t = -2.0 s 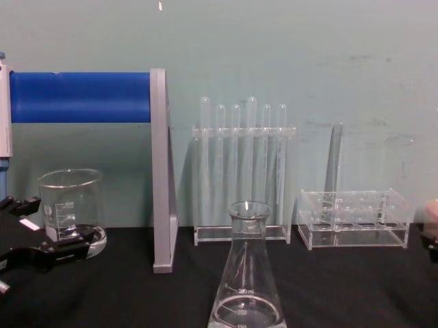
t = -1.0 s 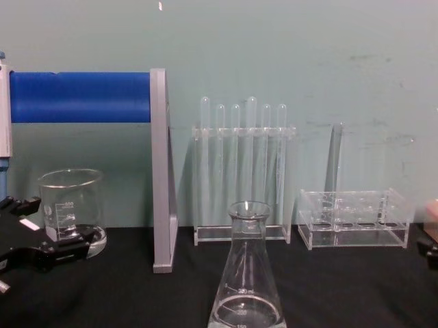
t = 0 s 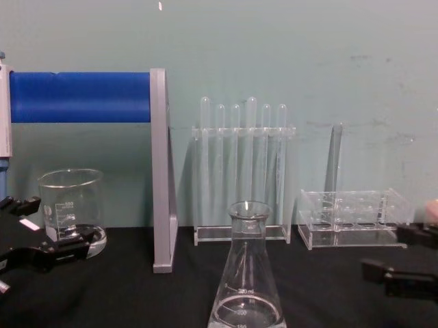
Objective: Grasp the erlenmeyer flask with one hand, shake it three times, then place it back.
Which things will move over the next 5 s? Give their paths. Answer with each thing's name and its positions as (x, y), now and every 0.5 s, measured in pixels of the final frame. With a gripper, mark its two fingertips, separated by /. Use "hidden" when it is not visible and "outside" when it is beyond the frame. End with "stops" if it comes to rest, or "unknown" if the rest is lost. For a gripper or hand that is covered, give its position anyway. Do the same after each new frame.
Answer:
glass erlenmeyer flask: (248, 282) (248, 282) (248, 282) (248, 282) (248, 282) (248, 282) (248, 282) (248, 282) (248, 282) (249, 279) (264, 206)
robot's right gripper: (367, 266)/(401, 232) (308, 266)/(338, 231) (260, 261)/(289, 227) (234, 254)/(262, 222) (225, 250)/(254, 219) (223, 250)/(252, 220) (223, 250)/(252, 220) (225, 248)/(250, 222) (231, 241)/(244, 227) (232, 243)/(245, 229) (242, 172)/(258, 165)

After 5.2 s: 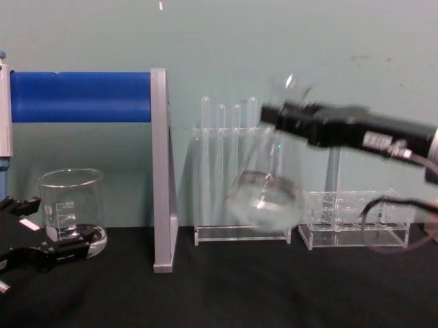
glass erlenmeyer flask: (273, 159) (330, 127) (306, 135) (229, 156) (223, 160) (278, 146) (333, 133) (315, 136) (280, 143) (292, 139) (317, 133)
robot's right gripper: (270, 105)/(290, 100) (325, 82)/(348, 79) (312, 88)/(335, 84) (210, 105)/(231, 97) (159, 116)/(180, 106) (180, 109)/(202, 100) (320, 87)/(341, 82) (371, 86)/(394, 82) (288, 94)/(309, 89) (181, 110)/(202, 102) (199, 102)/(220, 95)

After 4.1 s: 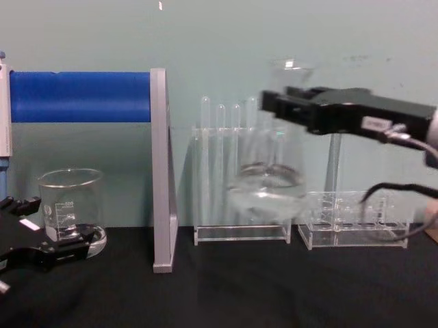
glass erlenmeyer flask: (272, 145) (297, 138) (322, 131) (352, 124) (301, 138) (251, 152) (195, 167) (222, 156) (327, 134) (351, 133) (305, 149)
robot's right gripper: (269, 97)/(289, 91) (175, 111)/(196, 103) (224, 98)/(244, 91) (344, 81)/(366, 77) (370, 81)/(393, 77) (258, 101)/(277, 95) (174, 115)/(194, 108) (196, 110)/(217, 103) (329, 87)/(349, 83) (376, 88)/(398, 84) (301, 103)/(321, 98)

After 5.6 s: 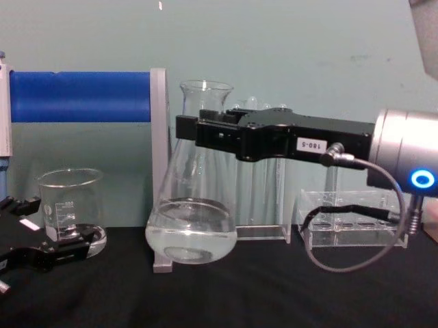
glass erlenmeyer flask: (194, 175) (203, 172) (237, 172) (250, 179) (252, 199) (258, 229) (260, 251) (257, 268) (256, 275) (255, 283) (255, 290)
robot's right gripper: (181, 122)/(200, 115) (189, 120)/(208, 113) (227, 121)/(246, 115) (239, 132)/(257, 125) (238, 151)/(255, 141) (242, 184)/(258, 172) (242, 206)/(257, 193) (239, 225)/(253, 211) (236, 237)/(250, 222) (235, 244)/(249, 229) (236, 250)/(250, 235)

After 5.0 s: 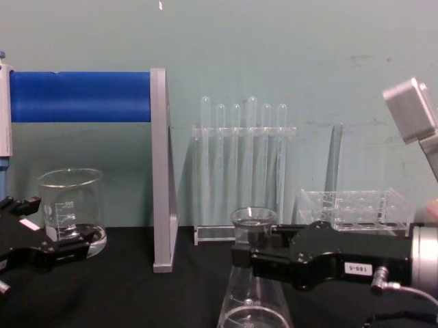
robot's right gripper: (235, 250)/(249, 235) (236, 251)/(250, 236) (237, 251)/(251, 237) (232, 257)/(254, 233) (228, 262)/(259, 229) (234, 265)/(265, 231) (257, 287)/(284, 248) (308, 268)/(339, 236) (332, 194)/(378, 180) (348, 227)/(399, 218) (338, 258)/(388, 248)

